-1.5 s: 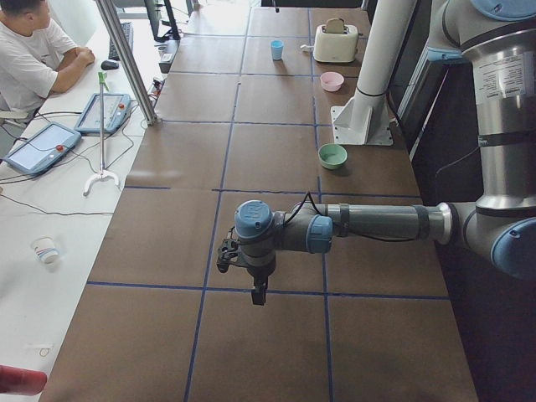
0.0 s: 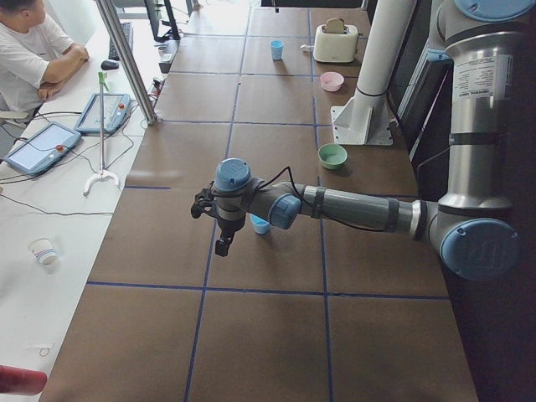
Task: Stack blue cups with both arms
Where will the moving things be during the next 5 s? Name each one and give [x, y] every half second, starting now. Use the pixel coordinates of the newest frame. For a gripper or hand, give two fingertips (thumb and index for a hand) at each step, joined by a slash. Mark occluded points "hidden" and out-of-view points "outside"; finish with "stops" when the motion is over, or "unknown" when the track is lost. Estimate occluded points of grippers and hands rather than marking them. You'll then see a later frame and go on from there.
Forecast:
light blue cup: [260, 220] [260, 220] [260, 220] [259, 215] [253, 188] [247, 162] [254, 117] [256, 113] [257, 114] hidden [257, 114]
hand on the left: [57, 90]/[44, 99] [61, 90]/[49, 101] [65, 90]/[54, 103] stops
robot's left gripper: [225, 254]/[237, 230] [253, 243]/[254, 219] [264, 241]/[264, 219] [267, 238]/[266, 222] [258, 211]/[258, 210] [247, 156]/[247, 155] [255, 117]/[255, 116] [258, 118]/[258, 117] [258, 121]/[258, 114] [254, 140]/[259, 125] [239, 203]/[250, 183]
robot's right gripper: [277, 11]/[275, 5] [277, 11]/[275, 5] [277, 11]/[275, 5] [277, 11]/[275, 5] [277, 11]/[274, 5] [275, 11]/[273, 5] [273, 11]/[270, 4] [272, 10]/[269, 4] [271, 10]/[268, 4] [270, 9]/[266, 4] [261, 12]/[260, 6]

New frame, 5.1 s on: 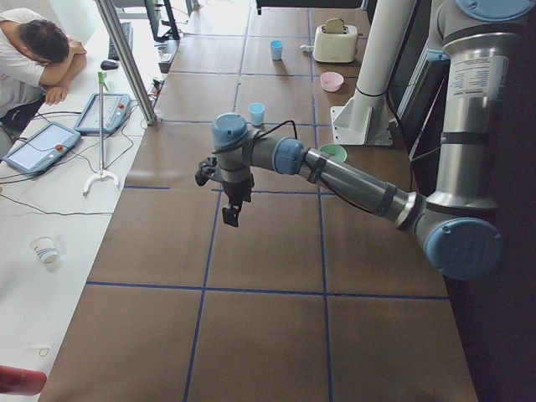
light blue cup: [276, 50] [276, 50] [276, 50] [276, 50] [276, 50] [273, 51] [260, 54] [256, 78] [257, 89] [258, 100] [258, 104]
robot's left gripper: [236, 231]/[248, 207] [250, 285]/[260, 254] stops
robot's right gripper: [259, 15]/[258, 8] [259, 30]/[259, 23] [269, 39]/[269, 32] [276, 43]/[275, 36] [276, 47]/[275, 43] [273, 46]/[273, 46] [258, 52]/[258, 52] [260, 78]/[260, 78] [263, 91]/[263, 91] [260, 96]/[261, 96] [262, 99]/[263, 97]

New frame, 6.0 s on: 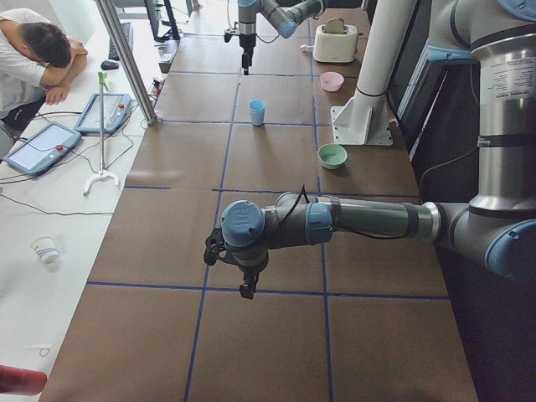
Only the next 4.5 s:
hand on the right: [73, 40]/[82, 44] [73, 41]/[82, 44] [76, 39]/[87, 42] [79, 37]/[92, 39] [79, 38]/[91, 39] [77, 39]/[88, 41] stops
robot's left gripper: [253, 291]/[262, 259] [251, 289]/[260, 258] [253, 293]/[261, 262] [255, 301]/[263, 270] stops
robot's right gripper: [242, 61]/[244, 53] [248, 25]/[246, 19] [268, 8]/[263, 2] [276, 6]/[274, 1] stops

